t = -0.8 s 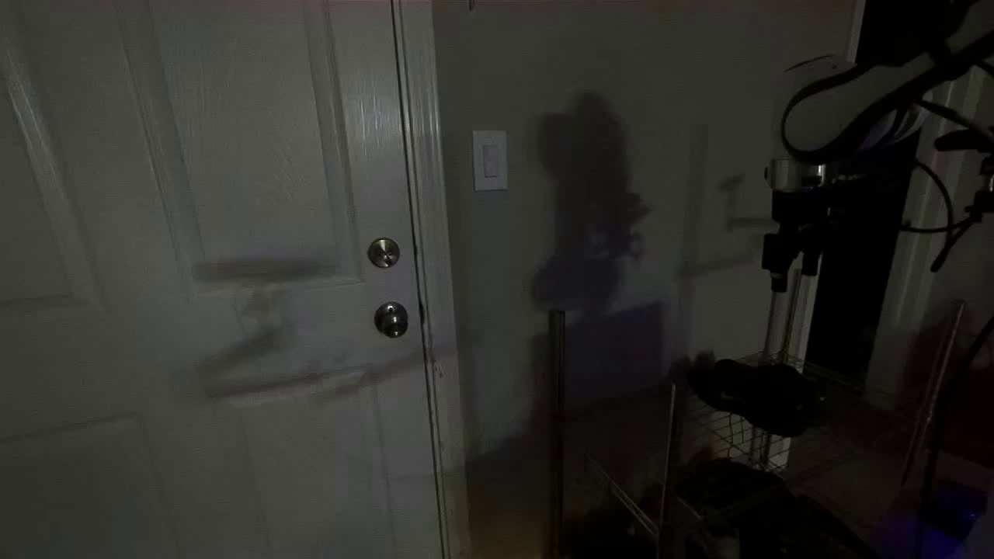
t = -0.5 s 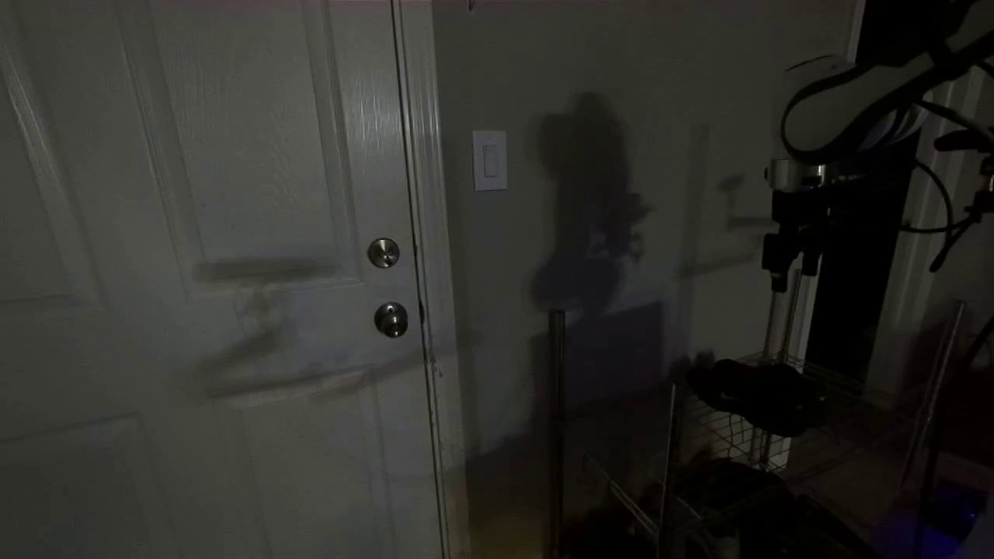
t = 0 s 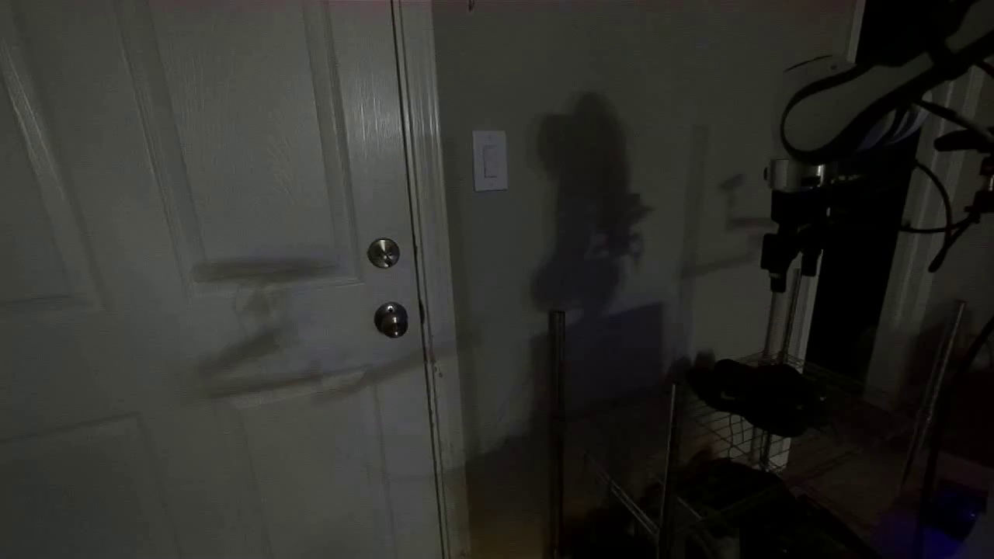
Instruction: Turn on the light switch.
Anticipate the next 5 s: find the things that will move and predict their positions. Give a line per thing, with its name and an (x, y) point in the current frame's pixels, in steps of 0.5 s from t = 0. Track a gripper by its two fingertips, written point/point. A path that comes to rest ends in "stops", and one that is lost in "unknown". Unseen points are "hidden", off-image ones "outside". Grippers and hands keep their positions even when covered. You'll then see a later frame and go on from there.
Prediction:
black robot gripper: (778, 289)/(809, 273) (698, 273)/(713, 265) (623, 256)/(626, 254) (585, 232)/(588, 231) (555, 208)/(558, 208) (539, 187)/(542, 187) (521, 175)/(524, 176) (505, 164)/(509, 165) (490, 154)/(494, 156) stops

